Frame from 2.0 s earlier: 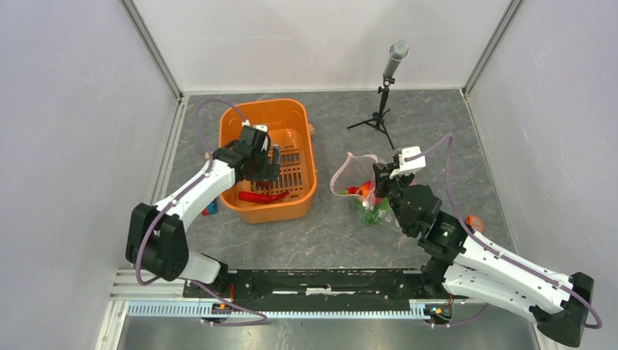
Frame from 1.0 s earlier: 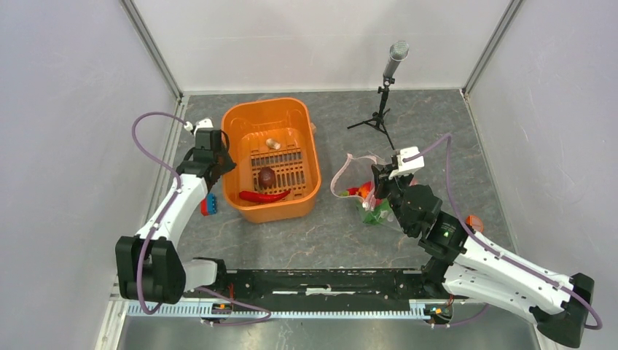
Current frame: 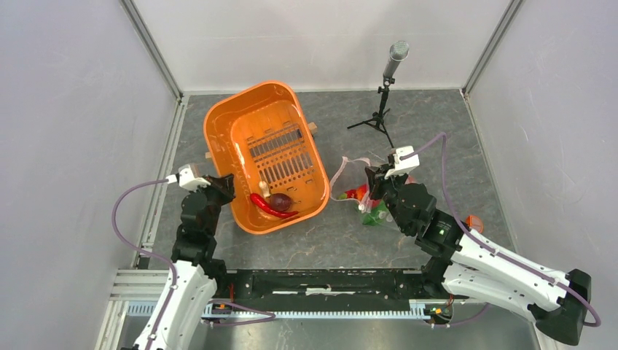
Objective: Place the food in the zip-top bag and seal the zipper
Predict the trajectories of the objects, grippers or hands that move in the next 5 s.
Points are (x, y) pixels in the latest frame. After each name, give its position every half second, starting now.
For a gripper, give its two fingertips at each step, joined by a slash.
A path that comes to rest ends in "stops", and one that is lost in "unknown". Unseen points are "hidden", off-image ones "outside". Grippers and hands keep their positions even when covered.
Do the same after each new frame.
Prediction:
orange plastic basket: (267, 157) (270, 164) (273, 171) (276, 178) (276, 178) (276, 178) (276, 179) (275, 179) (275, 179) (276, 178) (280, 180)
red chili pepper: (271, 209) (265, 211) (259, 214) (252, 217) (252, 217) (252, 217) (252, 217) (252, 217) (252, 217) (254, 218) (257, 220)
robot's left gripper: (229, 174)/(230, 174) (225, 171)/(226, 171) (237, 175)/(238, 174) (224, 164)/(245, 161) (262, 185)/(283, 191) (263, 211)/(284, 219) (266, 219)/(277, 223) (273, 204)/(274, 204) (256, 202)/(278, 210) (251, 218)/(273, 227) (255, 225)/(263, 228)
robot's right gripper: (368, 167)/(368, 167) (368, 166)/(368, 166) (372, 167)/(372, 167) (373, 167)/(373, 167) (372, 167)/(372, 167) (371, 169)/(371, 169) (372, 169)/(372, 169) (372, 169)/(372, 169) (372, 169)/(372, 169) (377, 168)/(377, 168) (381, 168)/(381, 168)

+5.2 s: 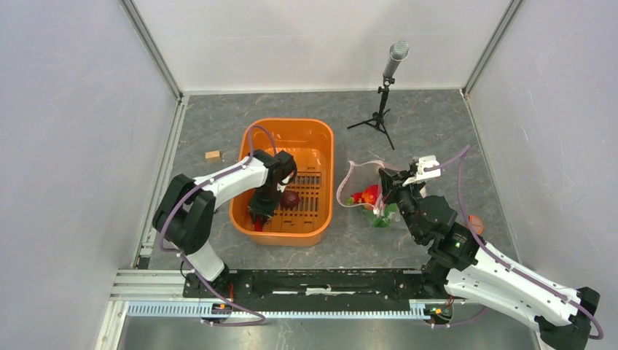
red chili pepper: (258, 220) (263, 207) (274, 193) (315, 178) (344, 193) (353, 197) (353, 191) (363, 191) (378, 193) stops
clear zip-top bag with toy food: (373, 193) (373, 193) (373, 193) (373, 194) (374, 196) (374, 197) (372, 199) (377, 195) (387, 192) stops
robot's left gripper: (258, 224)/(261, 225) (263, 197)/(267, 199) (267, 181)/(271, 182) (313, 170)/(316, 171) (346, 192)/(348, 194) (354, 197)/(356, 199) (361, 182)/(370, 189) (358, 161)/(372, 174) (318, 173)/(338, 186) (274, 197)/(299, 207) (263, 223)/(290, 229)
robot's right gripper: (382, 167)/(382, 167) (381, 168)/(381, 168) (378, 169)/(378, 169) (374, 171)/(374, 171) (373, 171)/(373, 171) (365, 175)/(366, 175) (373, 175)/(373, 175) (391, 167)/(391, 167) (409, 154)/(409, 154) (414, 161)/(414, 161) (399, 167)/(399, 167)

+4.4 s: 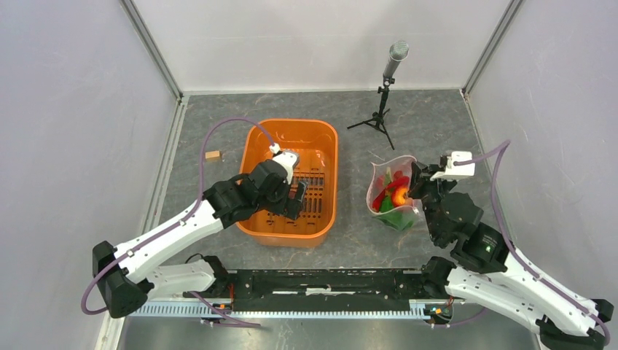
robot's left gripper: (276, 196)/(301, 206) (264, 220)/(290, 226) (264, 233)/(288, 238) (269, 233)/(283, 236) (275, 199)/(282, 199) (261, 213)/(288, 217) (265, 207)/(291, 209) (262, 200)/(289, 199) (283, 186)/(309, 186) (282, 196)/(306, 197) (289, 195)/(307, 195)
robot's right gripper: (414, 161)/(414, 161) (399, 166)/(399, 166) (399, 166)/(399, 166) (401, 166)/(401, 166) (399, 166)/(399, 166) (393, 166)/(394, 166) (398, 167)/(398, 167) (416, 167)/(416, 167) (412, 159)/(412, 159) (408, 159)/(408, 159) (400, 174)/(400, 174)

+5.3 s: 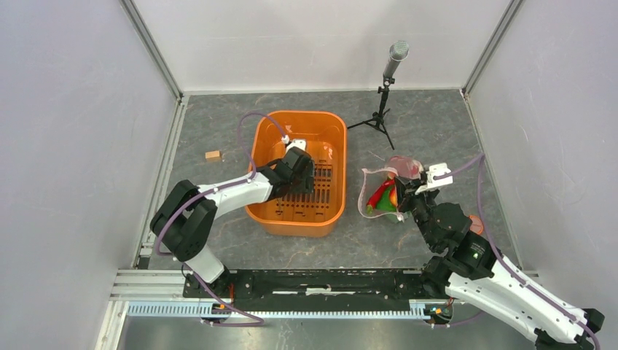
orange plastic basket: (296, 173) (296, 173) (296, 173) (296, 173) (296, 173) (296, 173) (296, 173) (296, 173) (296, 173) (296, 173) (285, 162)
red chili pepper: (380, 192) (377, 193) (376, 194) (379, 192) (382, 191) (384, 192) (384, 192) (384, 193) (393, 194) (409, 196) (400, 202)
dark purple round fruit: hidden hidden (317, 158) hidden hidden hidden hidden hidden hidden (402, 213) (391, 213)
small beige mushroom: hidden hidden (280, 183) hidden (280, 183) (280, 183) (280, 183) (280, 183) (280, 183) (280, 183) (270, 171)
clear zip-top bag with toy food: (389, 188) (387, 188) (384, 188) (383, 193) (381, 199) (380, 202) (378, 203) (377, 204) (388, 204) (409, 204) (402, 205)
robot's left gripper: (292, 184)/(310, 185) (295, 169)/(313, 171) (313, 157)/(330, 164) (354, 191)/(369, 204) (376, 190)/(391, 203) (377, 187)/(393, 200) (369, 189)/(386, 202) (366, 185)/(383, 199) (366, 187)/(387, 208) (347, 206)/(364, 230) (335, 212)/(359, 229)
robot's right gripper: (396, 176)/(396, 176) (390, 177)/(391, 176) (383, 177)/(383, 177) (389, 176)/(389, 176) (391, 177)/(391, 177) (390, 177)/(390, 177) (393, 177)/(393, 177) (390, 180)/(390, 180) (391, 178)/(391, 178) (430, 173)/(430, 173) (435, 177)/(435, 177)

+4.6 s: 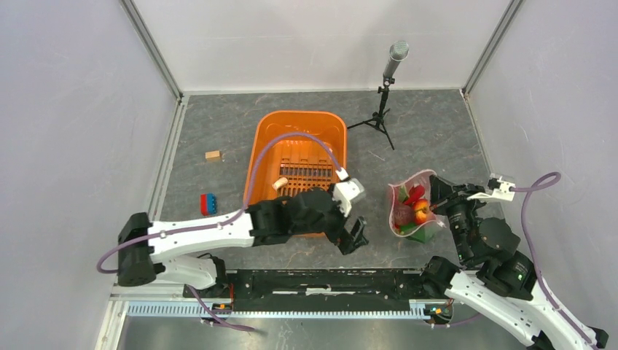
orange plastic basket: (296, 173) (280, 158) (263, 142) (252, 131) stops
red chili pepper: (412, 197) (395, 204) (377, 210) (359, 218) (344, 226) (342, 230) (340, 229) (336, 214) (319, 210) (312, 209) (309, 209)
dark purple round fruit: (404, 215) (386, 212) (369, 209) (351, 211) (337, 225) (333, 229) (331, 231) (322, 217) (305, 214) (297, 214) (294, 214)
small beige mushroom: (280, 183) (266, 167) (253, 151) (243, 140) stops
clear zip-top bag with toy food: (414, 205) (397, 205) (380, 206) (363, 209) (354, 220) (350, 224) (347, 223) (342, 215) (326, 212) (319, 211) (315, 211)
robot's left gripper: (350, 217)/(368, 240) (312, 204)/(338, 216) (287, 194)/(311, 202) (308, 195)/(329, 208) (317, 185)/(337, 200) (316, 196)/(333, 212) (321, 207)/(325, 210) (320, 194)/(320, 194) (302, 190)/(302, 190) (290, 189)/(290, 189) (289, 189)/(289, 189)
robot's right gripper: (433, 174)/(433, 174) (428, 178)/(428, 178) (391, 182)/(391, 182) (360, 193)/(360, 193) (354, 198)/(355, 198) (351, 196)/(355, 190) (348, 216)/(357, 204) (351, 227)/(359, 211) (345, 230)/(351, 210) (323, 260)/(326, 238) (312, 246)/(320, 230)

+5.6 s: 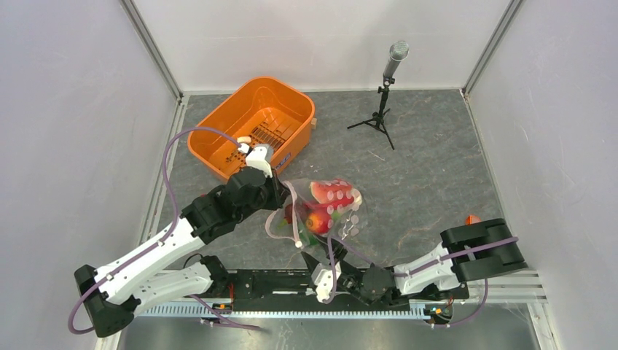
red chili pepper: (308, 210) (308, 210) (308, 210) (308, 210) (307, 211) (309, 213) (308, 229) (338, 239) (328, 242) (324, 235) (323, 235)
dark purple round fruit: (293, 214) (293, 214) (293, 214) (293, 214) (293, 214) (296, 217) (295, 215) (320, 234) hidden hidden hidden
clear zip-top bag with toy food: (315, 212) (315, 212) (315, 212) (315, 212) (315, 212) (316, 212) (307, 217) (328, 232) (323, 238) (323, 231) (323, 230)
robot's left gripper: (289, 190)/(289, 190) (289, 190)/(289, 190) (289, 192)/(289, 192) (289, 192)/(289, 192) (289, 192)/(289, 192) (288, 191)/(288, 191) (258, 174)/(283, 182) (285, 177)/(302, 203) (300, 184)/(306, 219) (328, 191)/(334, 220) (332, 197)/(337, 218)
robot's right gripper: (301, 251)/(310, 234) (304, 241)/(310, 231) (300, 242)/(308, 228) (297, 239)/(305, 227) (298, 232)/(302, 227) (309, 231)/(309, 231) (322, 219)/(322, 219) (336, 236)/(336, 236) (329, 222)/(329, 222) (327, 216)/(327, 216) (327, 217)/(327, 217)

